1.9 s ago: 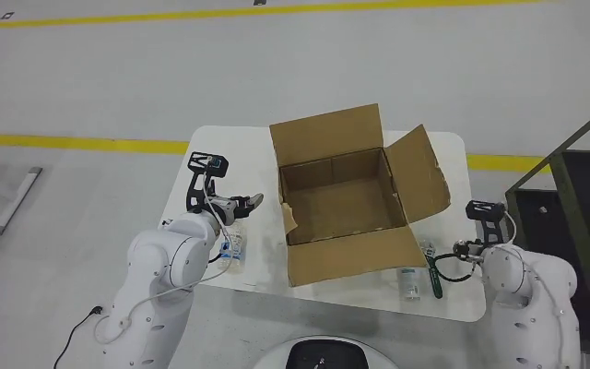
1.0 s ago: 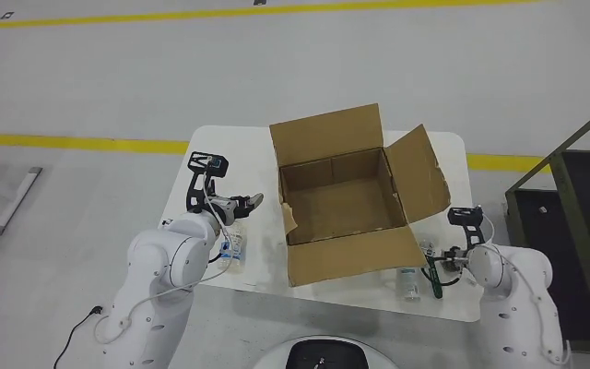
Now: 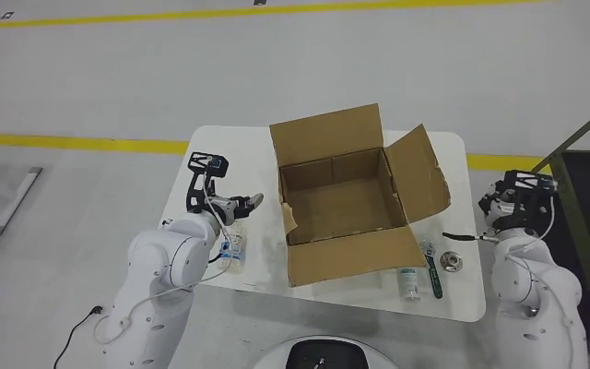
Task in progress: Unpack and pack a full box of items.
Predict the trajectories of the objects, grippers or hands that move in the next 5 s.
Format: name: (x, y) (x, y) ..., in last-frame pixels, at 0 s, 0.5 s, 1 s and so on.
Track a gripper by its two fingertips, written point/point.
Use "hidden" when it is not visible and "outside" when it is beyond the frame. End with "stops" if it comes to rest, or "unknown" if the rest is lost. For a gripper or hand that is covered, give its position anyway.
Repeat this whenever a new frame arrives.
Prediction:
open cardboard box: (345, 199) (345, 199) (345, 199) (345, 199) (344, 199) (339, 201) (332, 204) stops
robot's left gripper: (210, 188)/(265, 198) (211, 226)/(260, 235) (211, 225)/(260, 235) (211, 225)/(260, 235) (211, 225)/(260, 235) (211, 225)/(260, 235) (211, 226)/(260, 236) (202, 233)/(250, 245) (203, 236)/(249, 247) (202, 242)/(248, 249) (208, 244)/(248, 251)
robot's right gripper: (491, 185)/(491, 185) (468, 175)/(475, 175) (442, 175)/(477, 186) (418, 182)/(447, 193) (420, 189)/(421, 189) (419, 193)/(419, 194) (410, 210)/(410, 210) (421, 185)/(435, 204) (459, 162)/(488, 173) (468, 167)/(468, 167) (453, 172)/(454, 172)

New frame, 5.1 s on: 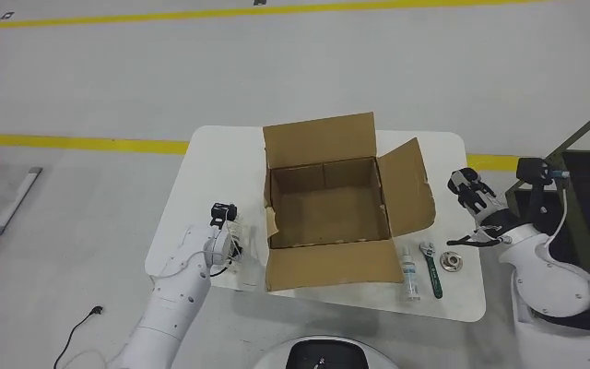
open cardboard box: (331, 204) (324, 205) (313, 207) (304, 207) (304, 206) (305, 205) stops
clear water bottle with blue label: (231, 244) (226, 224) (219, 196) (220, 167) (251, 163) (260, 171) (270, 184) (281, 198) (285, 209) (284, 214) (282, 217)
robot's left gripper: (211, 245)/(245, 251) (212, 239)/(236, 242) (204, 218)/(230, 218) (205, 169)/(234, 168) (243, 169)/(270, 171) (261, 177)/(287, 179) (279, 204)/(305, 202) (276, 215)/(300, 210) (275, 219)/(299, 215) (274, 230)/(296, 221) (265, 228)/(306, 216)
robot's right gripper: (451, 173)/(451, 173) (426, 177)/(438, 185) (400, 195)/(403, 197) (381, 205)/(381, 205) (382, 201)/(382, 202) (380, 201)/(381, 201) (385, 200)/(385, 200) stops

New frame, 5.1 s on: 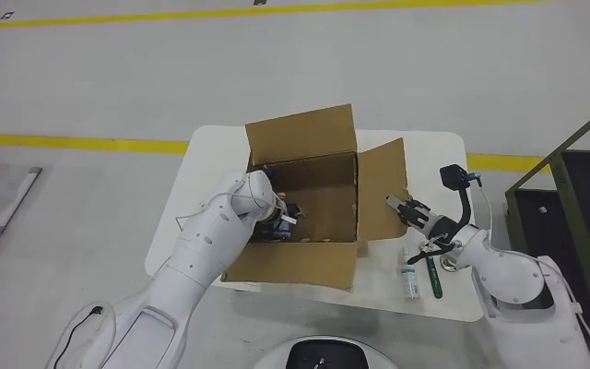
small white spray bottle: (409, 275) (409, 275) (409, 275) (409, 275) (409, 275) (409, 275) (409, 275) (409, 275) (409, 275) (408, 274) (423, 257)
robot's left gripper: (264, 227)/(307, 214) (259, 212)/(306, 202) (253, 202)/(302, 191) (258, 200)/(307, 192) (258, 200)/(307, 192) (258, 200)/(307, 192) (258, 200)/(307, 192) (251, 192)/(299, 180) (225, 178)/(272, 162) (216, 177)/(262, 157) (217, 179)/(266, 167)
robot's right gripper: (385, 199)/(386, 199) (395, 201)/(396, 201) (405, 197)/(448, 197) (441, 220)/(507, 209) (441, 220)/(507, 208) (432, 245)/(494, 231) (405, 272)/(460, 261) (391, 279)/(443, 276) (382, 279)/(426, 278) (395, 277)/(414, 277) (409, 259)/(427, 261)

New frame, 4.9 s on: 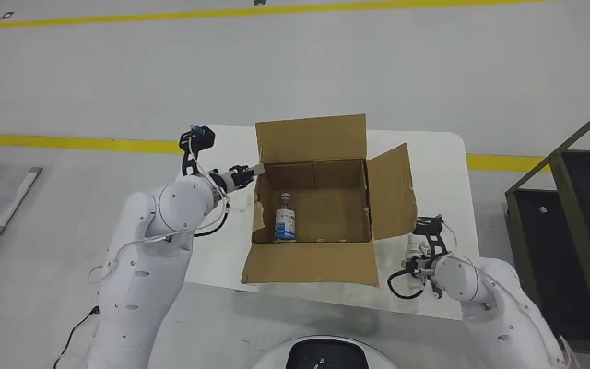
open cardboard box: (316, 203) (316, 203) (316, 203) (316, 203) (313, 206) (325, 206) (329, 208) stops
clear water bottle with blue label: (285, 219) (285, 219) (285, 219) (285, 219) (282, 218) (289, 219) (317, 222) (335, 224) (338, 223) (336, 224) (330, 225)
small white spray bottle: (415, 263) (457, 232) (424, 230) (398, 225) (384, 220) (379, 215) (367, 212) (345, 215) (319, 220) (310, 221) (301, 224)
robot's left gripper: (217, 181)/(266, 167) (226, 167)/(279, 176) (225, 164)/(280, 178) (228, 170)/(275, 203) (240, 186)/(270, 197) (254, 193)/(255, 193) (255, 199)/(255, 199) (229, 200)/(263, 198) (215, 189)/(260, 189) (207, 186)/(253, 187) (208, 186)/(254, 188)
robot's right gripper: (402, 265)/(419, 266) (442, 229)/(458, 233) (410, 233)/(420, 231) (385, 230)/(395, 227) (371, 224)/(382, 222) (365, 215)/(375, 215) (358, 216)/(369, 216) (333, 216)/(346, 217) (308, 223)/(323, 223) (299, 224)/(314, 225) (280, 213)/(321, 214)

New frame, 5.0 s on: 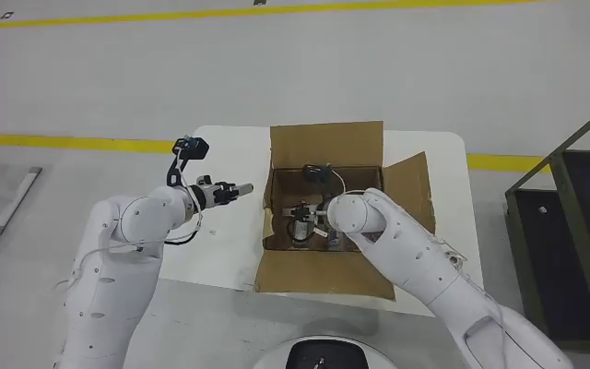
clear water bottle with blue label: (330, 225) (327, 225) (323, 225) (321, 225) (316, 225) (317, 225) (330, 225) (327, 225) (321, 225) stops
small white spray bottle: (301, 224) (300, 224) (300, 224) (300, 224) (294, 224) (289, 223) stops
robot's right gripper: (280, 213)/(321, 214) (326, 207)/(356, 207) (342, 221)/(343, 221) (333, 229)/(333, 229) (311, 230)/(311, 230) (322, 206)/(323, 205) (448, 179)/(449, 179) (532, 251)/(533, 251) (449, 267)/(450, 267) (420, 271)/(466, 272) (411, 270)/(463, 270)

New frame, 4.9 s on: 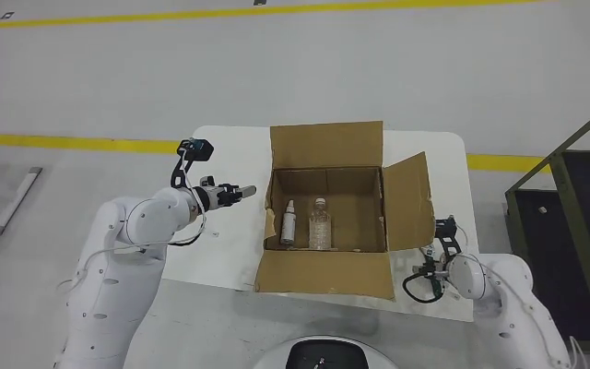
green-handled adjustable wrench: (431, 268) (431, 268) (431, 268) (442, 255) (452, 241) (462, 227) (474, 213) (461, 204) (414, 207) (361, 212) (336, 218)
robot's right gripper: (410, 271)/(465, 270) (425, 271)/(444, 270) (424, 273)/(448, 272) (426, 273)/(441, 272) (434, 268)/(435, 268) (458, 228)/(459, 229) (468, 216)/(468, 217) (463, 207)/(462, 208) (386, 201)/(387, 201) (344, 212)/(346, 212) (333, 218)/(335, 218)

